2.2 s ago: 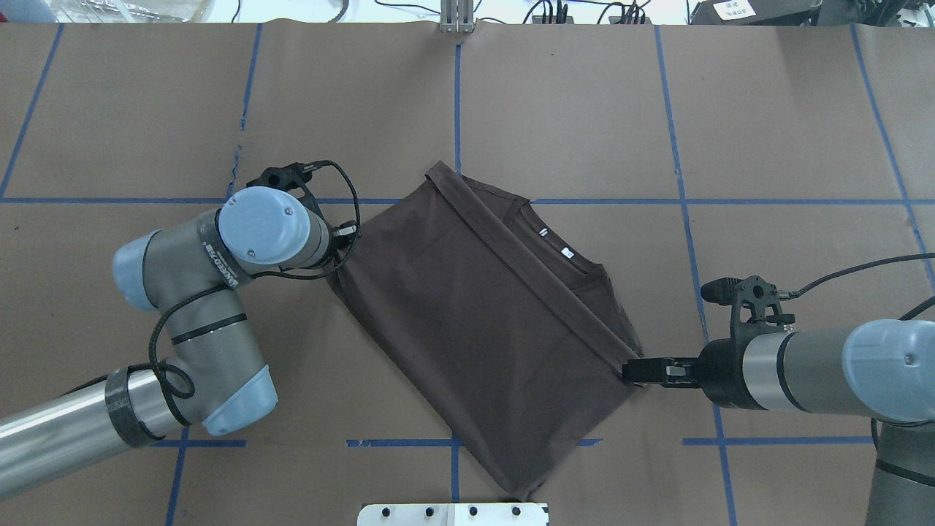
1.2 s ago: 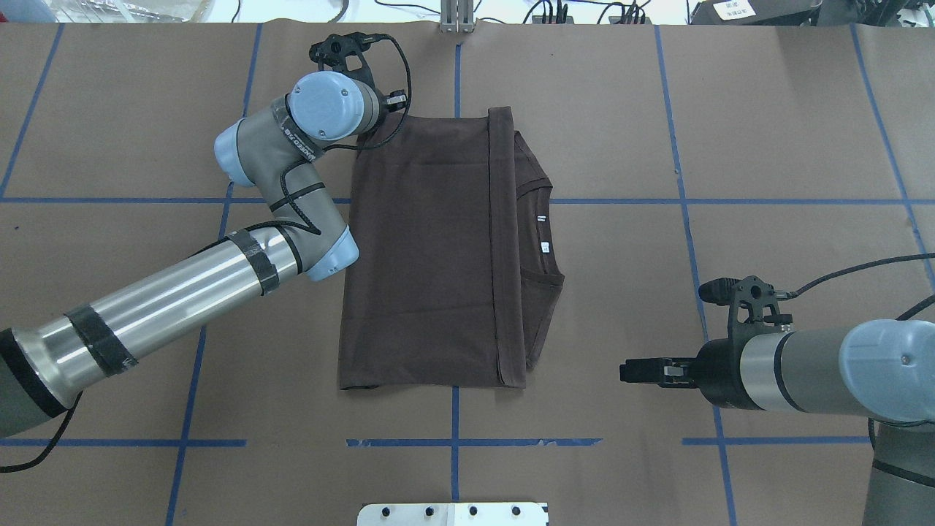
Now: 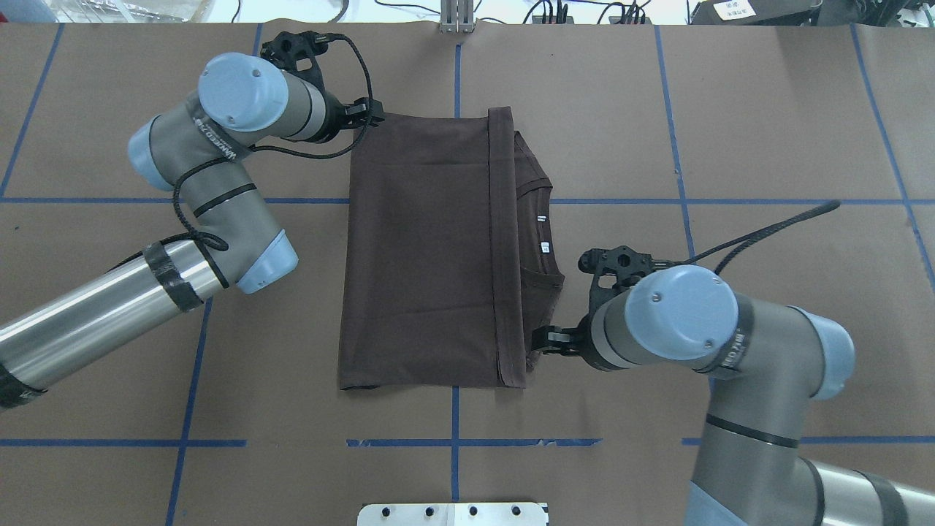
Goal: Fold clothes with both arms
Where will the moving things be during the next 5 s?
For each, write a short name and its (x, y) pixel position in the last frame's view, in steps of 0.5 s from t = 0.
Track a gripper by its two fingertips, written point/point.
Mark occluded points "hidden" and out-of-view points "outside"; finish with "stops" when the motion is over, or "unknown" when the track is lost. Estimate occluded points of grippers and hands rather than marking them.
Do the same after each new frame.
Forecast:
robot's left gripper: (326, 130)/(374, 119) (309, 151)/(360, 140) (307, 162)/(359, 151) (303, 164)/(355, 153) (300, 166)/(352, 155) (302, 165)/(355, 154) (305, 163)/(358, 151) (306, 166)/(359, 154) (309, 219)/(361, 206) (334, 326)/(384, 301) (331, 360)/(380, 332)
robot's right gripper: (550, 349)/(609, 354) (496, 348)/(553, 352) (486, 364)/(542, 366) (497, 370)/(552, 369) (509, 368)/(565, 365) (540, 359)/(597, 354) (576, 349)/(634, 344) (550, 292)/(608, 287) (531, 277)/(590, 274) (523, 279)/(583, 279) (522, 279)/(583, 278)

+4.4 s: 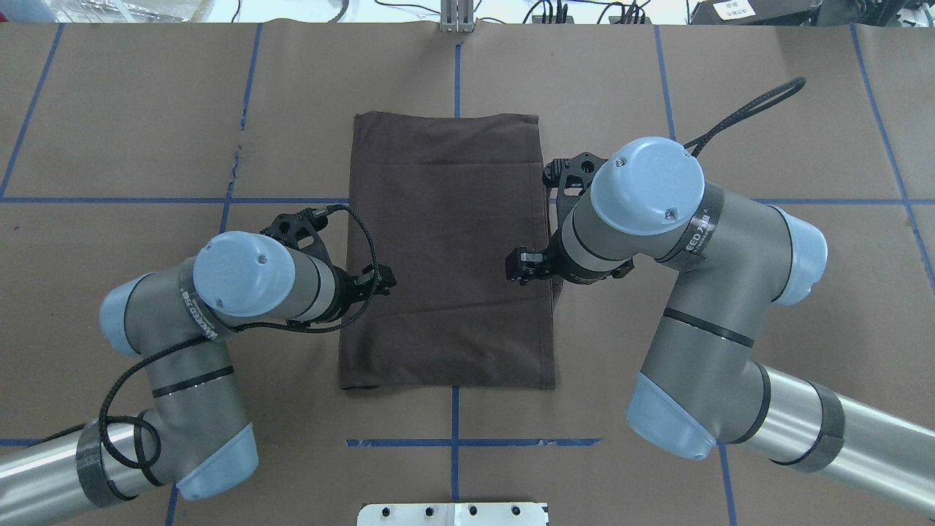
robot's left gripper: (331, 306)/(381, 284) (331, 353)/(381, 325) (326, 377)/(375, 348) (326, 383)/(370, 356) (330, 391)/(373, 365) (339, 393)/(370, 374) (346, 390)/(364, 379) (355, 386)/(360, 382) stops
robot's right gripper: (524, 279)/(584, 278) (522, 279)/(583, 279) (523, 277)/(584, 277) (523, 277)/(584, 277) (524, 277)/(585, 277) (525, 277)/(585, 277) (525, 277)/(586, 277) (528, 278)/(588, 278) (531, 285)/(591, 288) (501, 334)/(557, 358) (507, 351)/(557, 378)

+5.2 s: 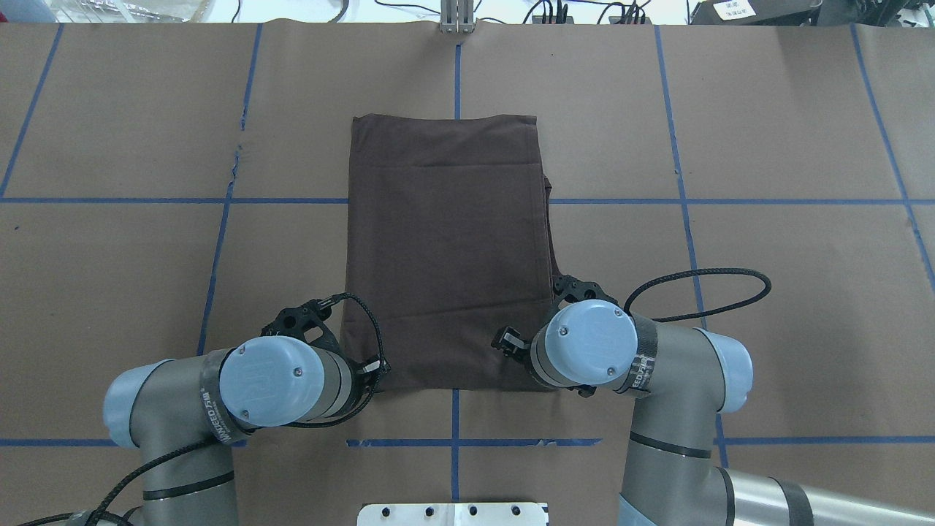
robot's right gripper: (511, 353)/(561, 380) (518, 353)/(567, 380) (516, 352)/(565, 378) (513, 351)/(561, 377) (515, 352)/(559, 376) (517, 350)/(559, 373) (519, 348)/(550, 365) (530, 352)/(532, 353) (528, 346)/(530, 347) (531, 343)/(532, 344) (533, 354)/(534, 355)

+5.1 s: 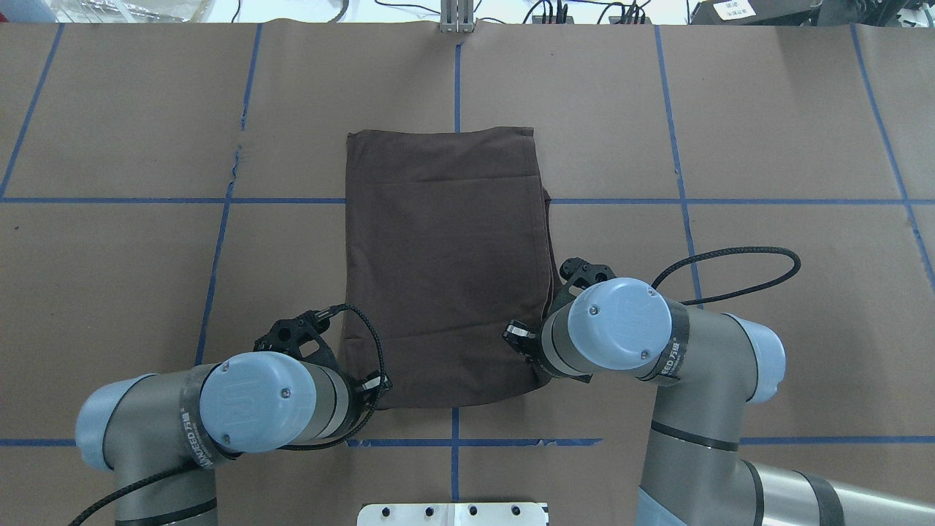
dark brown T-shirt: (446, 269) (445, 272) (445, 274) (446, 269) (449, 250) (447, 244) (446, 238) stops
robot's left gripper: (360, 403)/(363, 401) (358, 442)/(360, 441) (355, 446)/(357, 445) (345, 352)/(348, 351) (351, 263)/(353, 262) (352, 211)/(354, 210) (329, 146)/(348, 137) (274, 109)/(323, 93) (189, 82)/(243, 75) outside/(22, 48) outside
robot's right gripper: (532, 358)/(533, 359) (534, 394)/(536, 395) (528, 376)/(530, 377) (531, 295)/(533, 296) (521, 228)/(523, 229) (509, 198)/(510, 199) (508, 146)/(526, 161) (533, 101)/(573, 131) (668, 79)/(719, 96) (894, 107)/outside outside

